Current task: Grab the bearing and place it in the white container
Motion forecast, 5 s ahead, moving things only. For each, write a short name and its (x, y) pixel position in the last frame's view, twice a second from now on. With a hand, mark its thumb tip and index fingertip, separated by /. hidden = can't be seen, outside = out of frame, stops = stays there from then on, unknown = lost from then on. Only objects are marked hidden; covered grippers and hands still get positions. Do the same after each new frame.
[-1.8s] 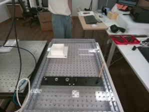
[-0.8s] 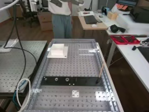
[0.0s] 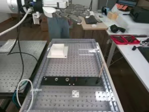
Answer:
five-fingered robot hand: (69, 19)/(86, 8) (68, 37)/(81, 27) (68, 50)/(79, 41) (68, 63)/(76, 55) (68, 76)/(73, 69) (68, 78)/(73, 72) (68, 80)/(72, 74) (68, 79)/(72, 73) (67, 80)/(72, 74) (67, 80)/(72, 75) (67, 80)/(71, 76)

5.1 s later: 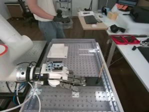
five-fingered robot hand: (67, 80)/(71, 76) (66, 80)/(71, 77) (66, 80)/(70, 77) (67, 80)/(71, 77) (67, 80)/(71, 77) (66, 75)/(70, 72) (65, 70)/(69, 67) (64, 64)/(68, 61) (61, 58)/(66, 54) (58, 51)/(63, 48) (56, 45)/(61, 41)
human hand, black glove on the left: (66, 19)/(70, 21) (66, 19)/(70, 21) (67, 19)/(70, 21) (67, 19)/(70, 21) (67, 19)/(70, 21) (66, 16)/(69, 17) (64, 12)/(68, 13) (63, 9)/(66, 9) (62, 8)/(66, 9) (61, 8)/(65, 8) (60, 8)/(64, 7)
human hand, bare on the right: outside outside outside outside outside outside outside (62, 24)/(63, 26) (62, 23)/(63, 25) (63, 22)/(64, 24) (63, 21)/(64, 23)

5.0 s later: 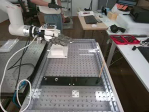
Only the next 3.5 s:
five-fingered robot hand: (56, 45)/(61, 41) (51, 48)/(63, 40) (49, 49)/(64, 40) (49, 49)/(62, 43) (48, 50)/(62, 44) (61, 34)/(73, 29) (71, 28)/(84, 20) (73, 25)/(91, 15)
human hand, black glove on the left: (60, 8)/(64, 7) (58, 9)/(62, 8) (58, 9)/(62, 9) (55, 11)/(61, 9) (56, 8)/(61, 7) outside outside outside
human hand, bare on the right: (63, 21)/(64, 23) (63, 21)/(64, 23) (64, 21)/(64, 23) (64, 21)/(65, 23) (65, 21)/(66, 23) (82, 18)/(87, 18) (86, 19)/(90, 20) outside

